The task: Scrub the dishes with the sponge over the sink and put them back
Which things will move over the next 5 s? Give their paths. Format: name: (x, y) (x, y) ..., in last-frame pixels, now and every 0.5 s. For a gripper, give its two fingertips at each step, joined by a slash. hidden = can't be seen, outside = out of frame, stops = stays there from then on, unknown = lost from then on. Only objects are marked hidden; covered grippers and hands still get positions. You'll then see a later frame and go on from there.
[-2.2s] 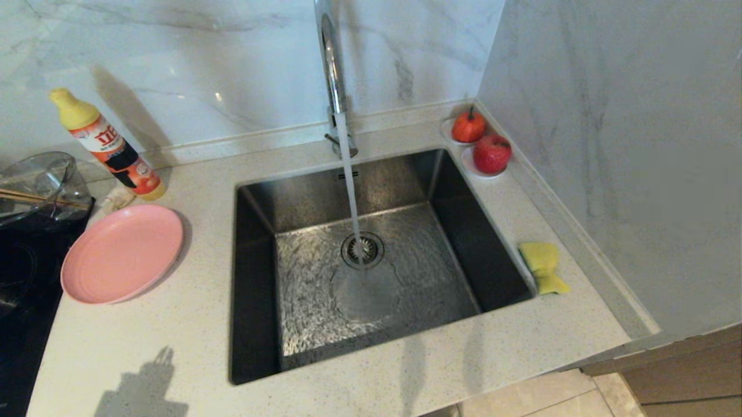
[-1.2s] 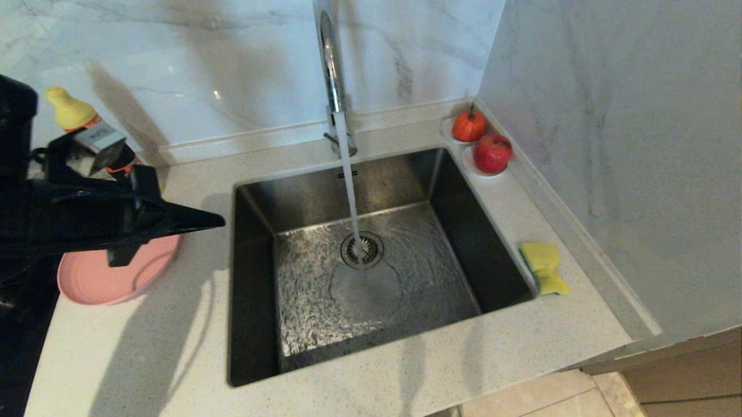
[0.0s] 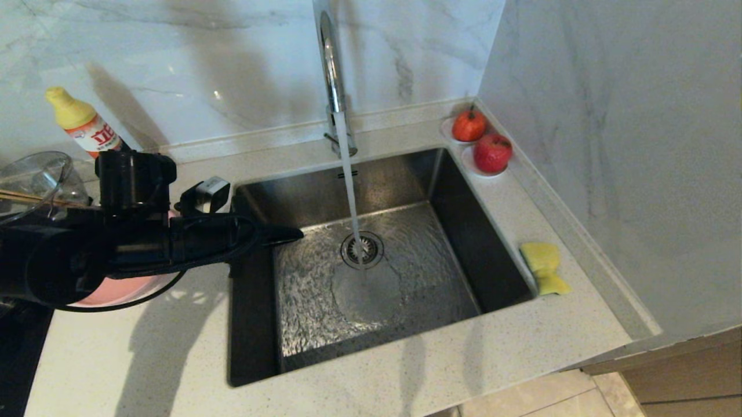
robot's left gripper: (300, 235)/(301, 234) (317, 218)/(317, 217) (323, 204)/(323, 203) (328, 182)/(328, 182) (331, 167)/(331, 166) (333, 165)/(333, 164) (333, 162)/(333, 161) (333, 150)/(333, 150) (333, 143)/(333, 143) (323, 135)/(322, 135) (323, 154)/(323, 153)

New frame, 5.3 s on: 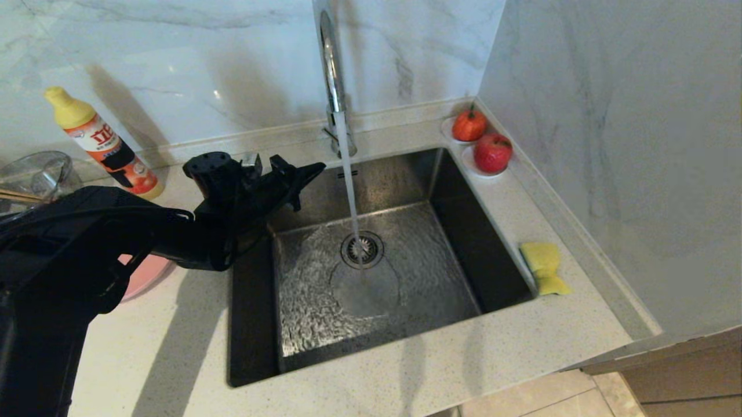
robot's left gripper: (323, 166)/(323, 165) (325, 160)/(325, 159) (327, 145)/(327, 145) (331, 134)/(331, 133) (332, 134)/(332, 133) (316, 129)/(315, 128) (312, 125)/(312, 124) (290, 110)/(290, 109) (211, 78)/(210, 77) (55, 15)/(52, 12) outside

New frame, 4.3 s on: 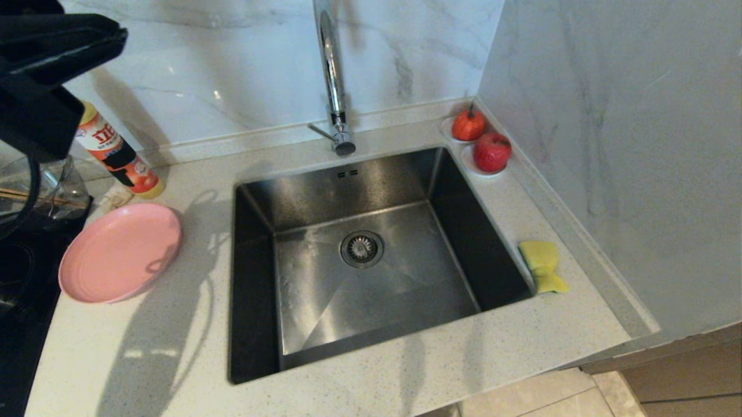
robot's left gripper: (123, 27)/(121, 24) outside outside outside outside stops

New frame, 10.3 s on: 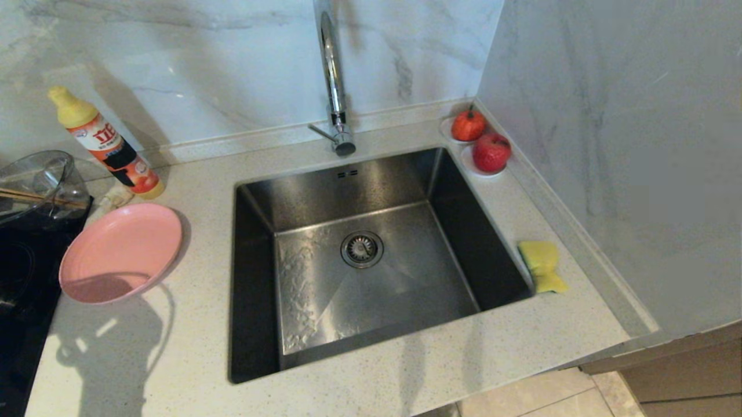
blue bowl: hidden hidden hidden hidden hidden hidden hidden (1, 292) (34, 256) (83, 231) (114, 222)
robot's left gripper: outside outside outside outside outside outside outside outside (61, 239)/(62, 239) (112, 212)/(113, 212) (155, 212)/(155, 212)

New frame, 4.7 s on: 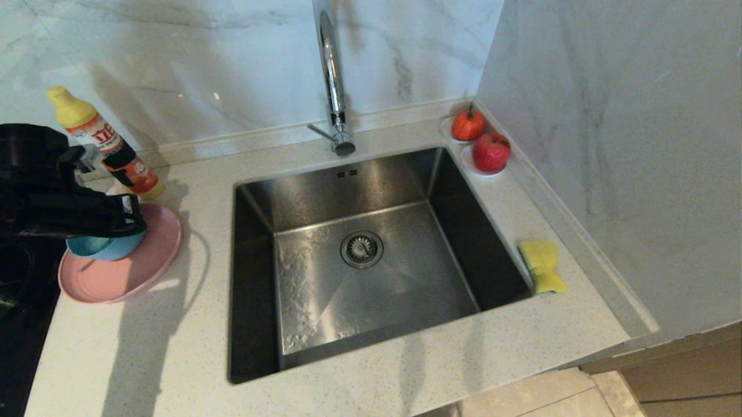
blue bowl: (106, 228) (121, 219) (122, 232) (117, 248) (117, 250) (123, 248) (128, 247) stops
robot's left gripper: (138, 217)/(139, 217) (158, 214)/(159, 214) (155, 221)/(156, 220) (156, 245)/(157, 245) (154, 242)/(155, 242) (159, 241)/(160, 241) (164, 242)/(168, 242) (142, 227)/(178, 223) (101, 152)/(126, 149) (43, 129)/(44, 129) outside

